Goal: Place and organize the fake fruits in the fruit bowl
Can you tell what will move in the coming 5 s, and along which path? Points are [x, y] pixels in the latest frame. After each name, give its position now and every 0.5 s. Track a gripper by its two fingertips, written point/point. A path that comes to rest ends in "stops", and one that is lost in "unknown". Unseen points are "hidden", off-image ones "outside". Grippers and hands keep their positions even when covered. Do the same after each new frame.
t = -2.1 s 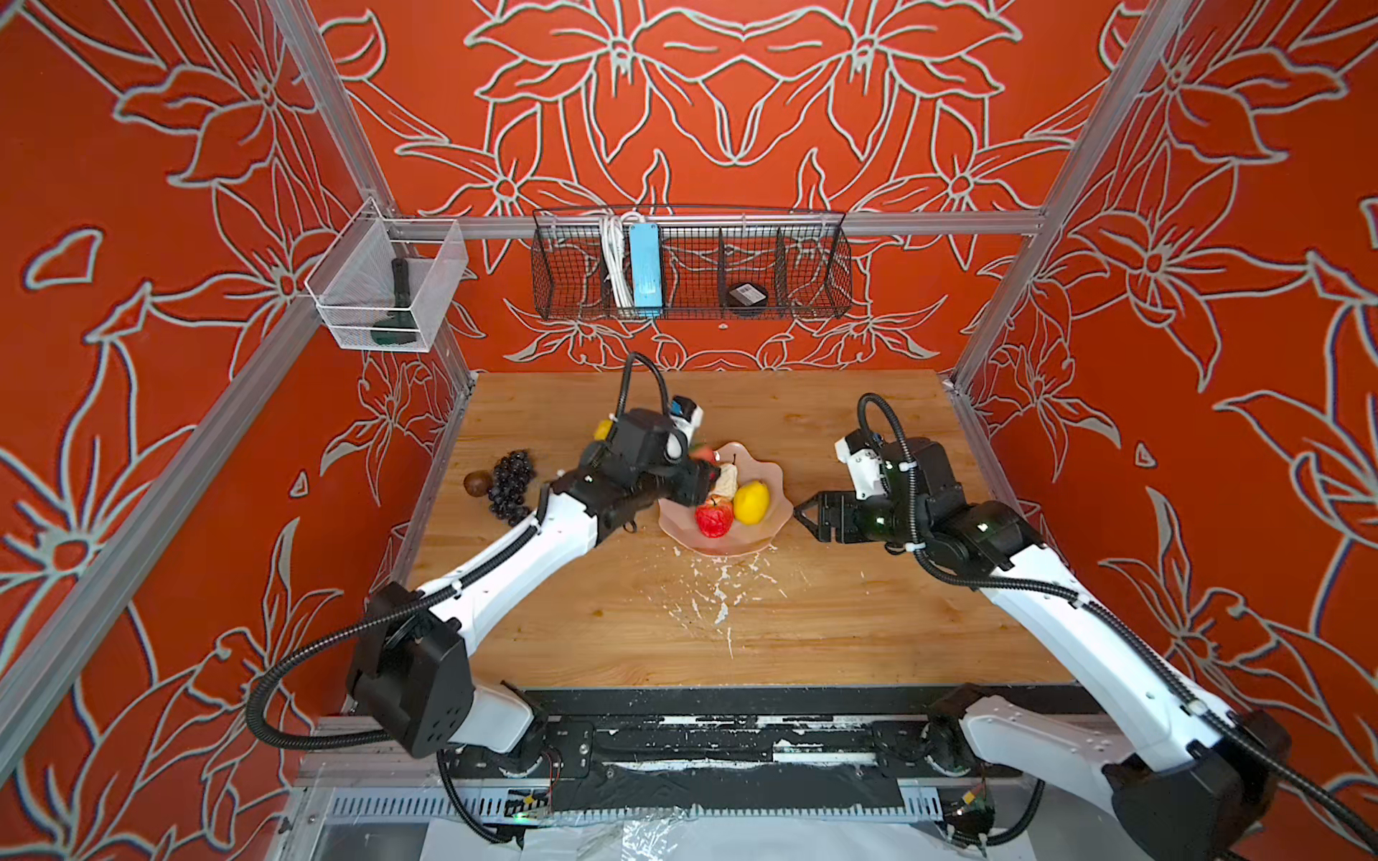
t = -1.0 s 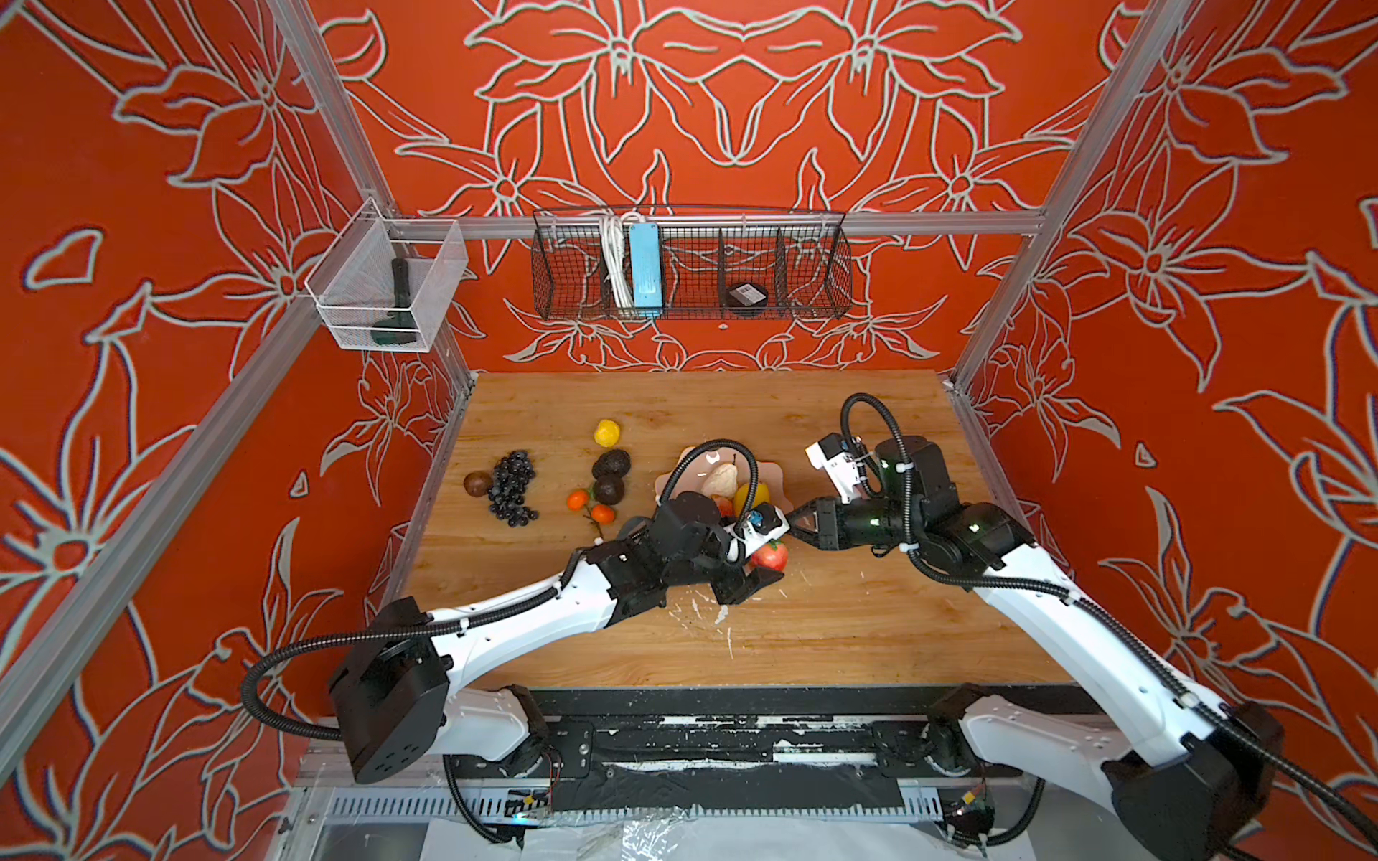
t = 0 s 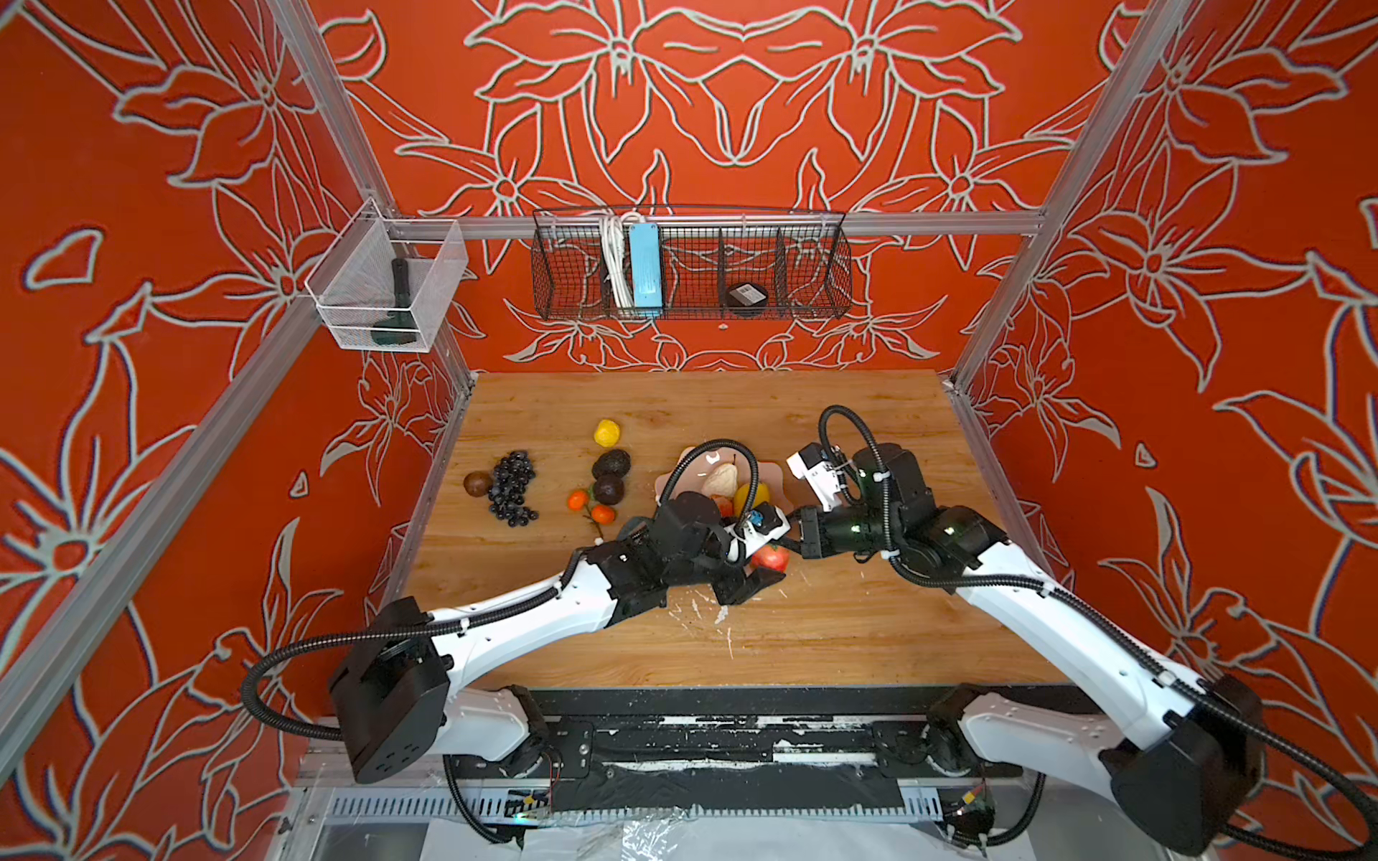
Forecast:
red strawberry: [771, 555] [769, 555] [741, 499] [691, 474] stops
left gripper: [782, 575]/[764, 542] [769, 577]/[741, 527] [674, 545]/[620, 530] [644, 549]/[590, 538] [634, 549]/[580, 542] [628, 549]/[574, 542] [626, 539]/[574, 532] [635, 488]/[589, 482] [637, 468]/[599, 461] [637, 474]/[594, 478] [642, 474]/[594, 491]
right gripper: [773, 530]/[788, 549] [767, 530]/[784, 545] [741, 476]/[756, 491] [689, 452]/[704, 467] [686, 455]/[700, 468] [689, 456]/[703, 470] [691, 451]/[712, 469] [709, 436]/[729, 457] [764, 498]/[789, 528] [790, 545]/[818, 579] [788, 547]/[818, 581]

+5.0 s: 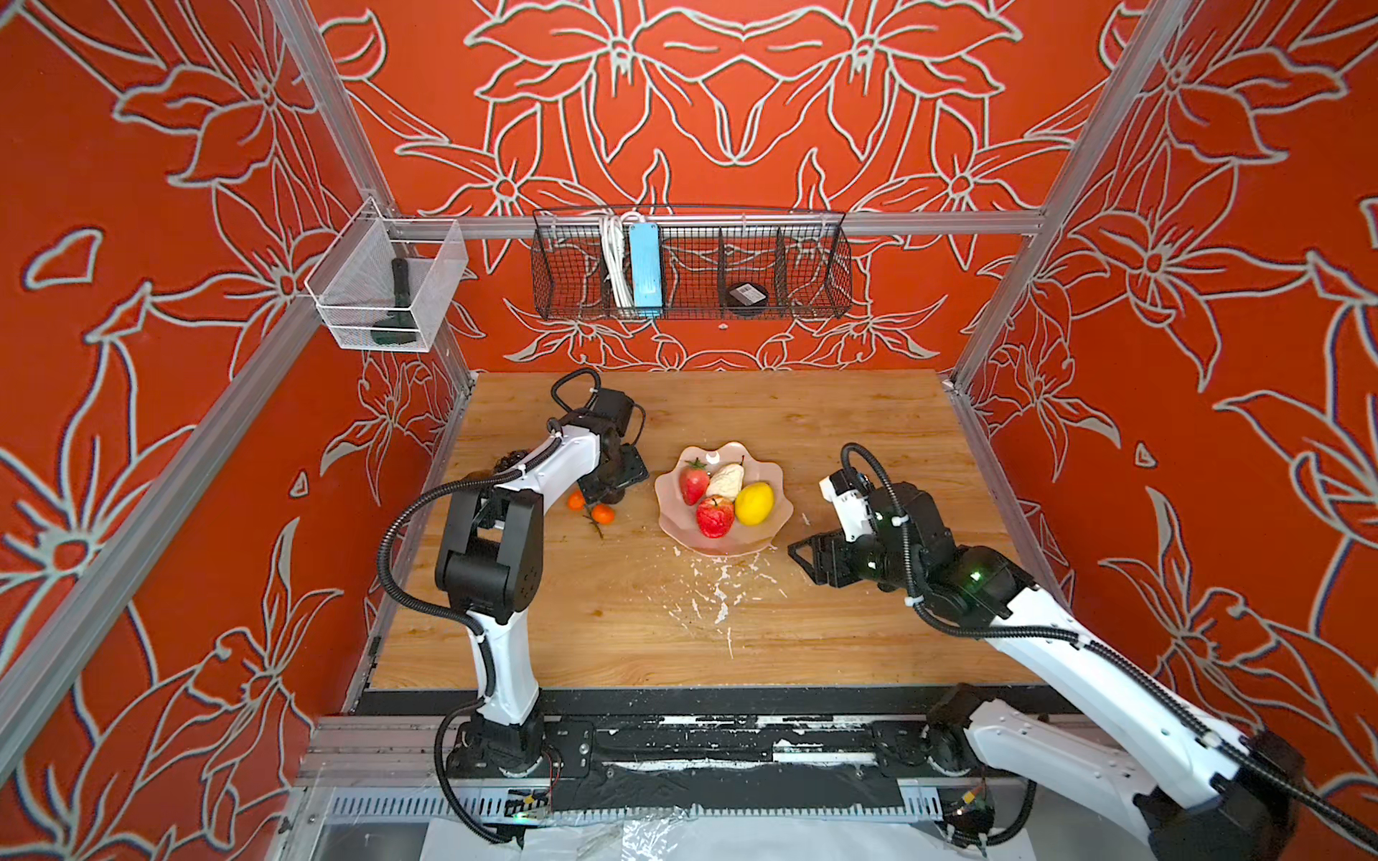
dark purple mangosteen: [607, 489] [614, 489] hidden hidden hidden [612, 488] [614, 486] [613, 488] [609, 493] hidden [736, 563]
left gripper: [642, 474]/[594, 491] [646, 474]/[596, 493] [648, 479]/[598, 495] [651, 483]/[600, 498] [649, 487]/[598, 498] [641, 480]/[595, 493] [639, 480]/[599, 493] [634, 483]/[600, 494] [637, 493]/[606, 496] [678, 523]/[661, 500] [749, 578]/[732, 548]

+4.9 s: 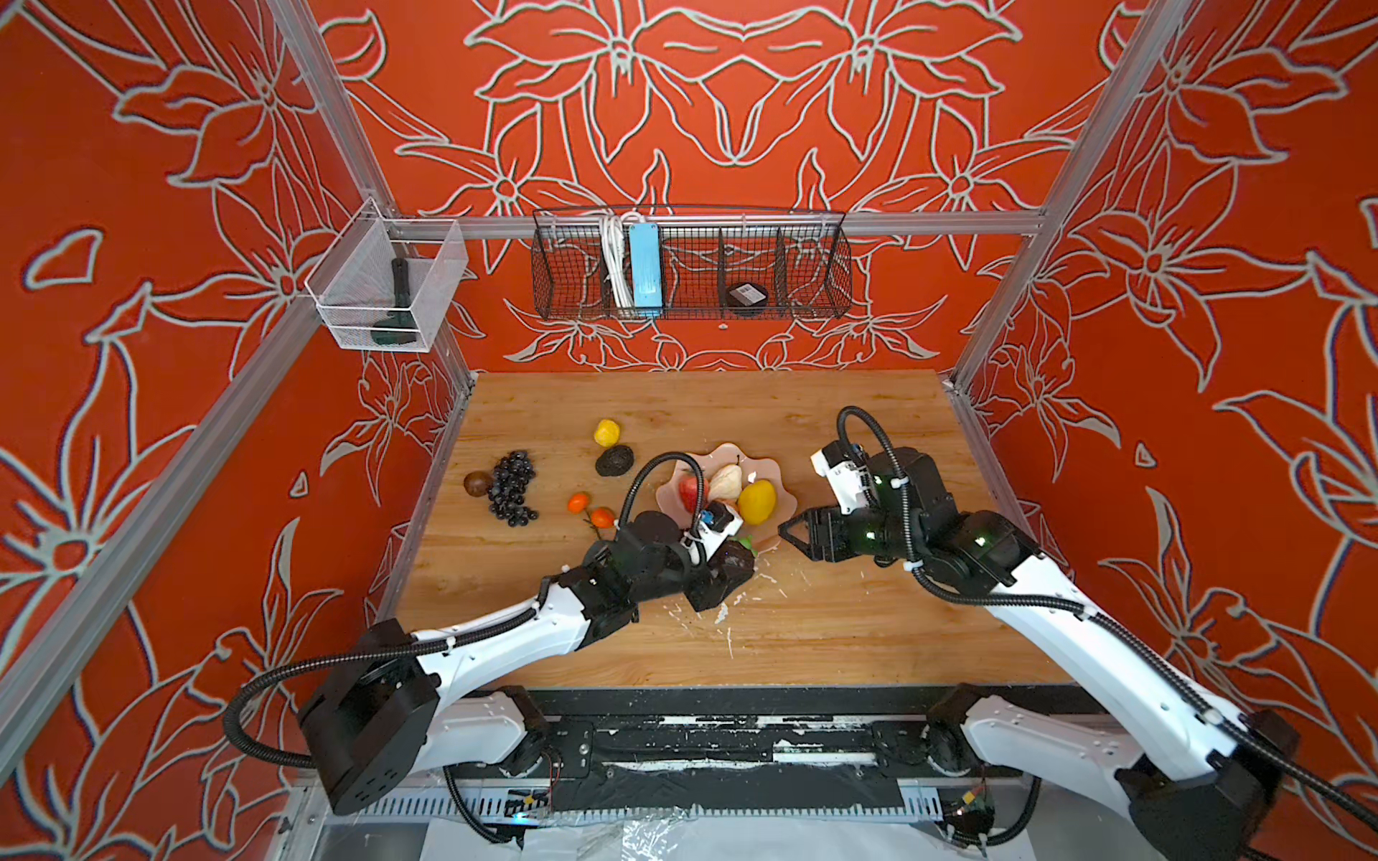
dark purple mangosteen: [734, 562] [745, 566] [747, 566] [747, 566] [747, 564] [763, 535] [727, 519] [691, 517] stops
left gripper: [747, 577]/[730, 547] [758, 581]/[741, 551] [762, 581]/[743, 551] [764, 581]/[743, 551] [769, 581]/[738, 542] [700, 542]/[658, 528] [633, 537]/[585, 532] [620, 538]/[571, 534] stops
right gripper: [779, 527]/[812, 557] [767, 538]/[803, 564] [762, 542]/[799, 564] [758, 542]/[784, 560] [760, 542]/[779, 557] [766, 516]/[779, 534] [723, 500]/[738, 519] [685, 499]/[702, 515] stops

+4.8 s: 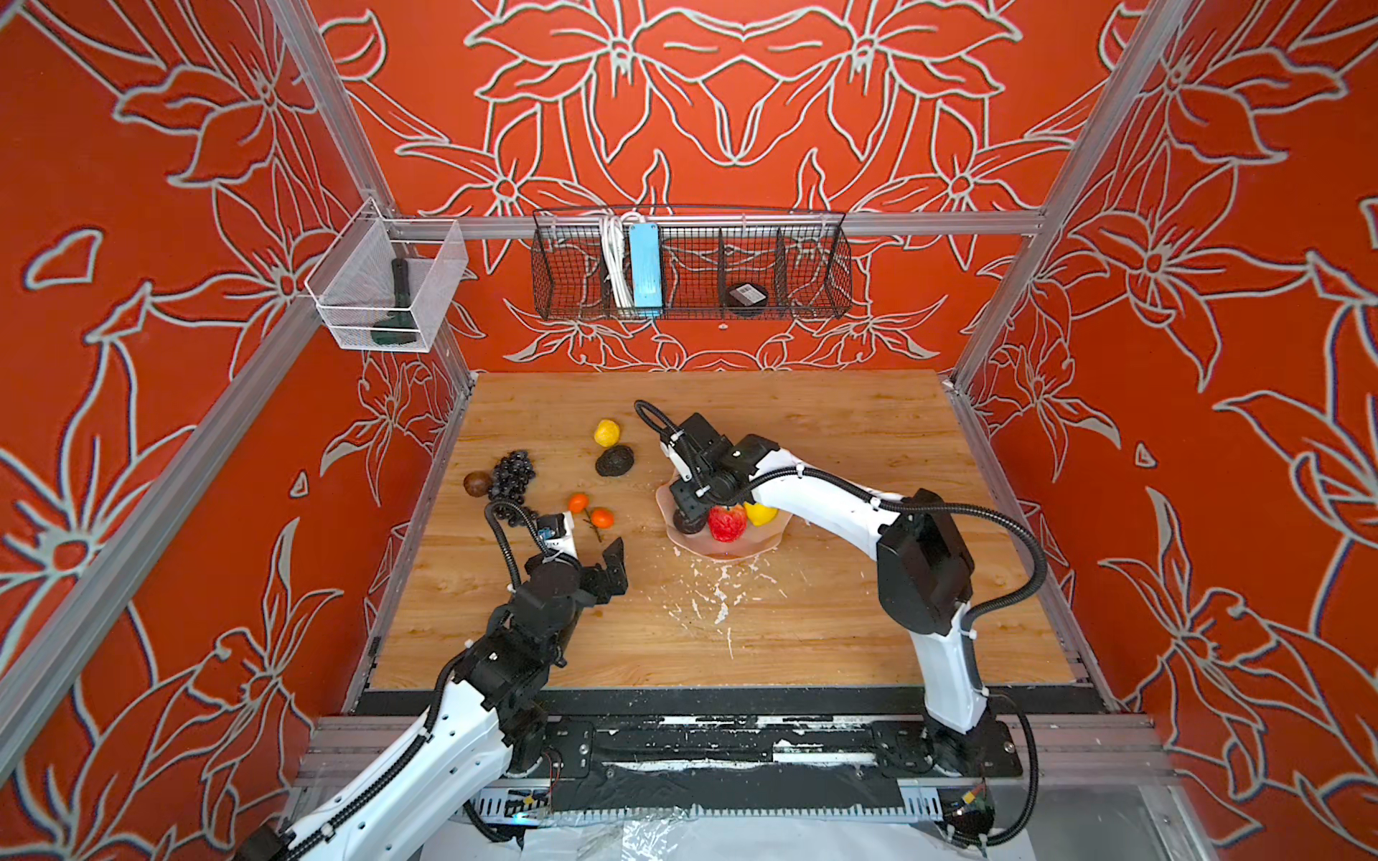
dark avocado: [614, 461] [614, 461] [614, 461] [614, 461] [616, 462] [619, 464] [628, 469] [627, 470] [629, 475] [642, 489] [677, 505]
left gripper: [622, 538]/[571, 534] [622, 540]/[573, 536] [630, 498]/[584, 499] [637, 455]/[596, 461] [644, 450]/[601, 455] [653, 449]/[609, 452] [654, 461]/[609, 465] [648, 462]/[610, 466] [644, 469]/[611, 473] [650, 491]/[633, 480] [678, 519]/[674, 489]
right gripper: [676, 499]/[700, 514] [683, 489]/[706, 506] [736, 514]/[761, 543] [789, 539]/[817, 581] [796, 549]/[823, 592] [796, 553]/[824, 597] [792, 555]/[821, 598] [792, 555]/[823, 598] [792, 555]/[823, 598] [774, 547]/[804, 589] [738, 540]/[771, 580]

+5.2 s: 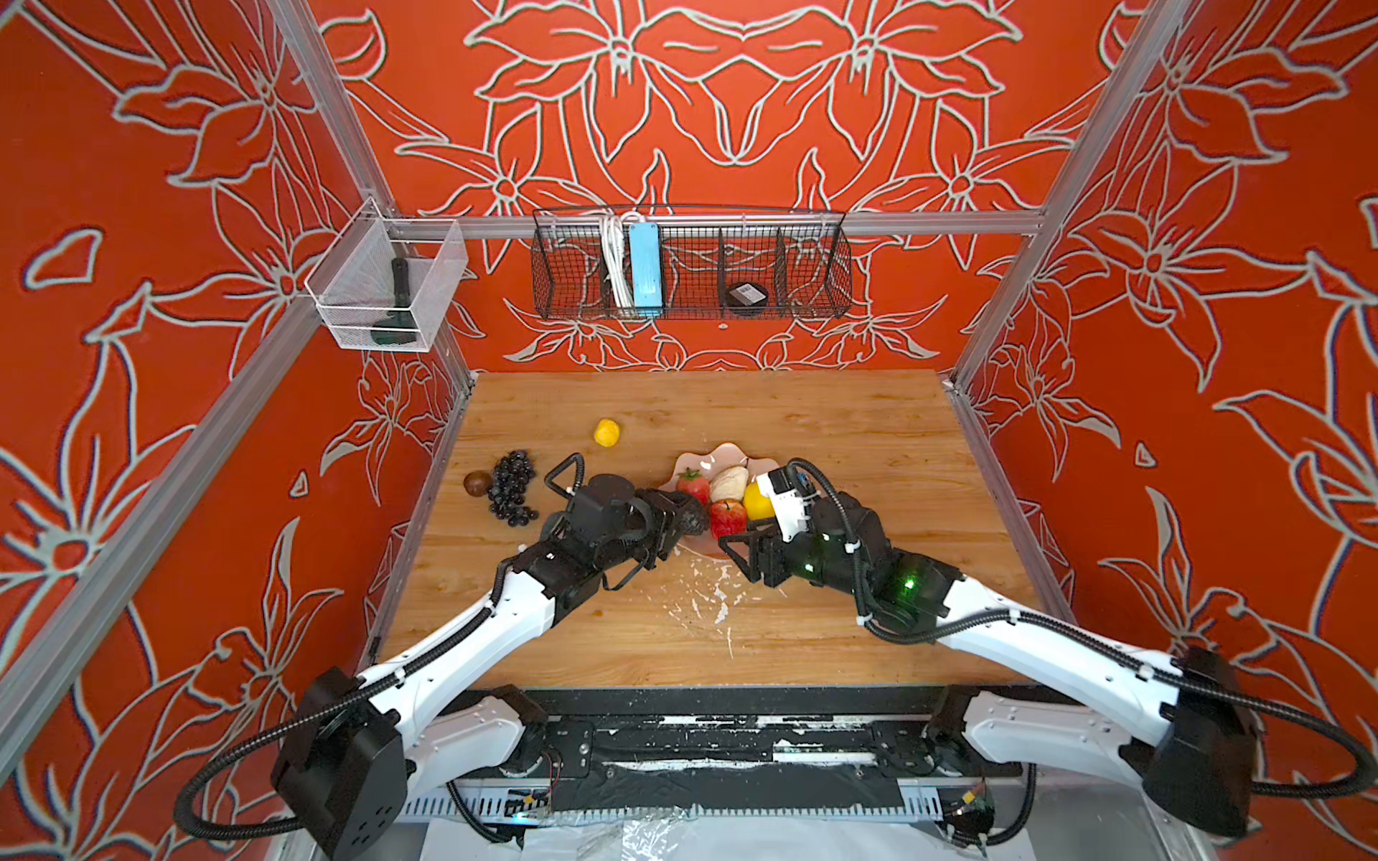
dark avocado: [689, 514] [693, 514] [697, 514] [699, 514] [722, 507] [742, 508] [750, 519] [755, 527] stops
left gripper: [689, 530]/[687, 497] [692, 530]/[691, 497] [695, 531]/[695, 497] [695, 537]/[694, 494] [671, 520]/[671, 480] [638, 518]/[635, 483] [611, 537]/[599, 503] [594, 550]/[577, 515] stops
right gripper: [719, 540]/[754, 579] [710, 534]/[743, 571] [702, 529]/[732, 563] [700, 524]/[724, 553] [720, 511]/[739, 539] [738, 506]/[756, 535] [745, 510]/[762, 541] stops

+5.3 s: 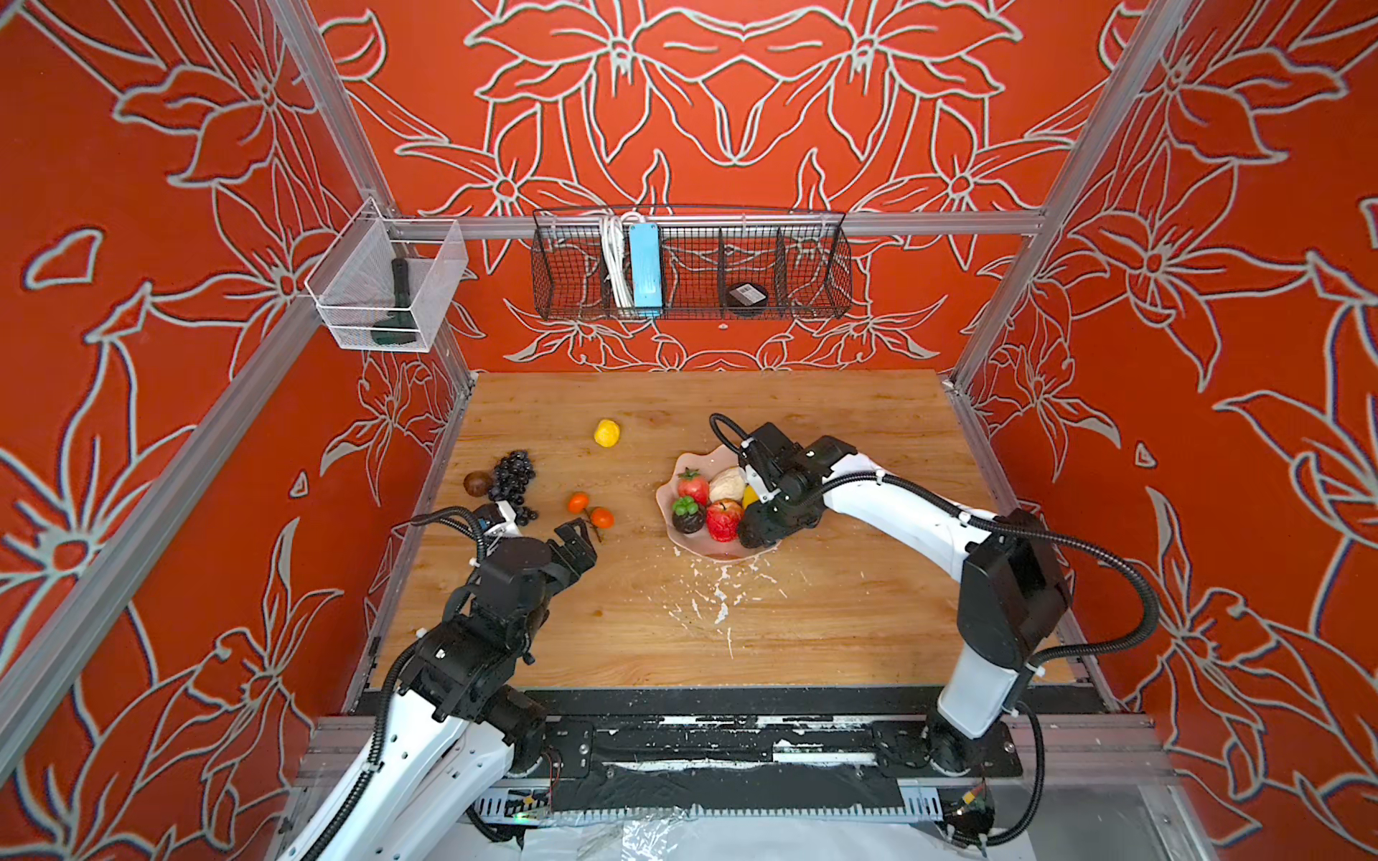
left gripper: [594, 555]/[579, 521] [615, 507]/[590, 486] [635, 459]/[601, 450] [648, 427]/[608, 433] [647, 422]/[604, 430] [636, 432]/[595, 434] [624, 437]/[586, 437] [619, 433]/[579, 437] stops
right gripper: [751, 512]/[769, 542] [767, 525]/[788, 557] [783, 538]/[808, 572] [793, 552]/[820, 590] stops

